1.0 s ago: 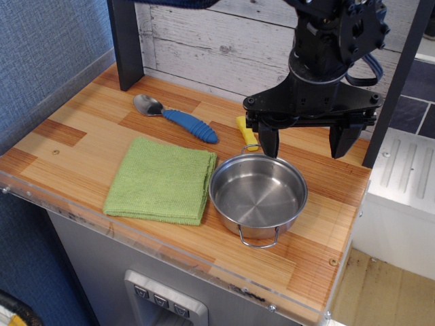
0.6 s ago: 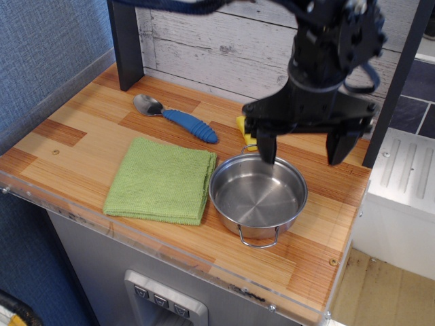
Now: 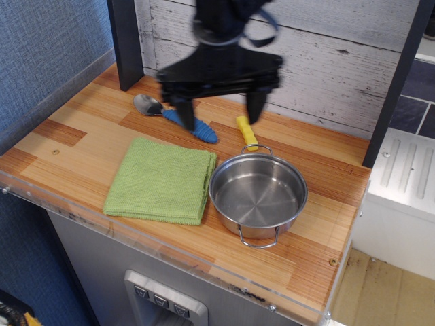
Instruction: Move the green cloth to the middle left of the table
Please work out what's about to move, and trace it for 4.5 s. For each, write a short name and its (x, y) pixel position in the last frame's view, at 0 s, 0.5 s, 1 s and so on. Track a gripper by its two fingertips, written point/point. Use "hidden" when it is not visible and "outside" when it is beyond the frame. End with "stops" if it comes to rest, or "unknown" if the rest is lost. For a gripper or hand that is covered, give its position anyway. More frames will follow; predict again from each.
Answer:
green cloth: (163, 182) (163, 182) (163, 182) (163, 182) (148, 171) (129, 158) (104, 142) (84, 135) (80, 139) (80, 139)
black robot gripper: (190, 132)/(253, 124) (147, 154)/(203, 146) (145, 171)/(197, 163) (143, 189)/(192, 180) (127, 181)/(175, 171) (108, 167)/(154, 155) (84, 151)/(129, 139) (62, 142)/(106, 129) (43, 132)/(91, 115) (33, 109)/(84, 92)

